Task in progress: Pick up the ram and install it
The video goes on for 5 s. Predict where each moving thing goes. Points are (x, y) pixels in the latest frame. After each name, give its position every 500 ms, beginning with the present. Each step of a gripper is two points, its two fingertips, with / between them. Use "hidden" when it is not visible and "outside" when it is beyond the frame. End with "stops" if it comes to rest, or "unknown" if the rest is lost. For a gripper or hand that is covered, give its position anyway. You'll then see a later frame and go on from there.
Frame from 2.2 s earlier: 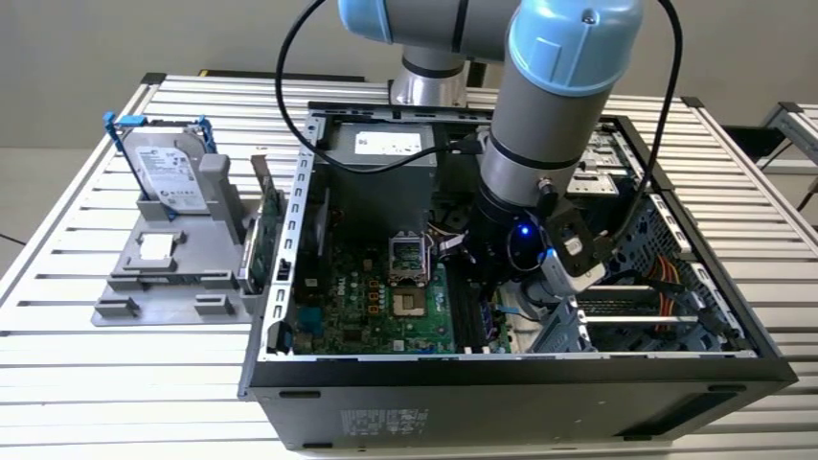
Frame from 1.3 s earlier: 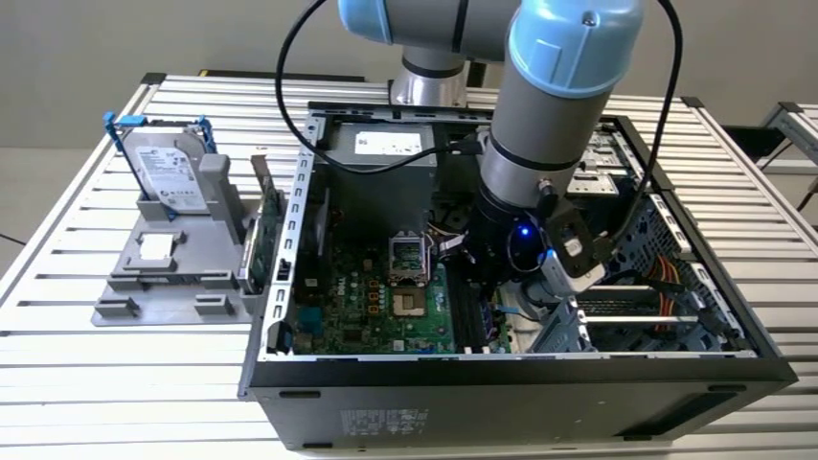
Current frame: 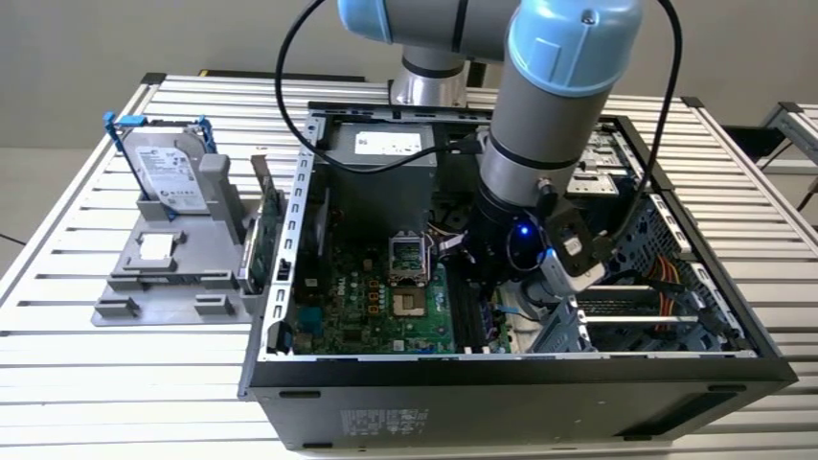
gripper: (483, 295)/(483, 295) (482, 295)/(482, 295) (482, 295)/(482, 295) (481, 295)/(481, 295) (481, 296)/(481, 296) (479, 296)/(479, 296) (479, 298)/(479, 298) (478, 299)/(478, 299) (478, 299)/(478, 299) (515, 292)/(445, 294) (516, 289)/(445, 291)

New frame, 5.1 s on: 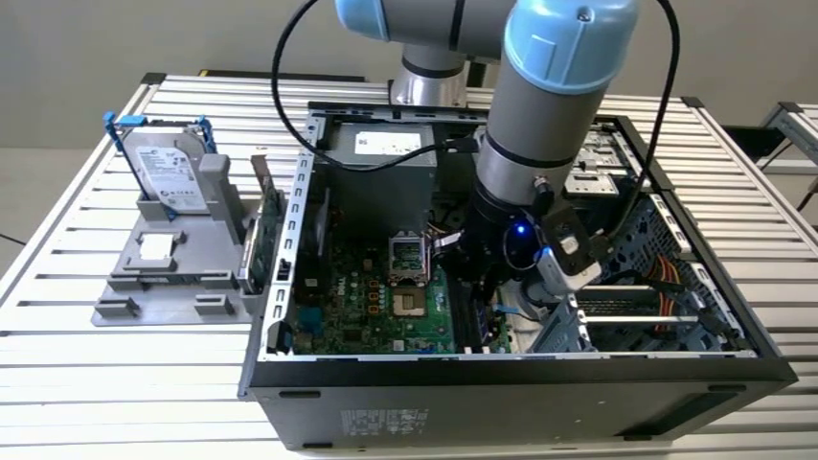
gripper: (517, 288)/(446, 290) (519, 282)/(446, 283) (520, 278)/(447, 279) (481, 285)/(481, 285) stops

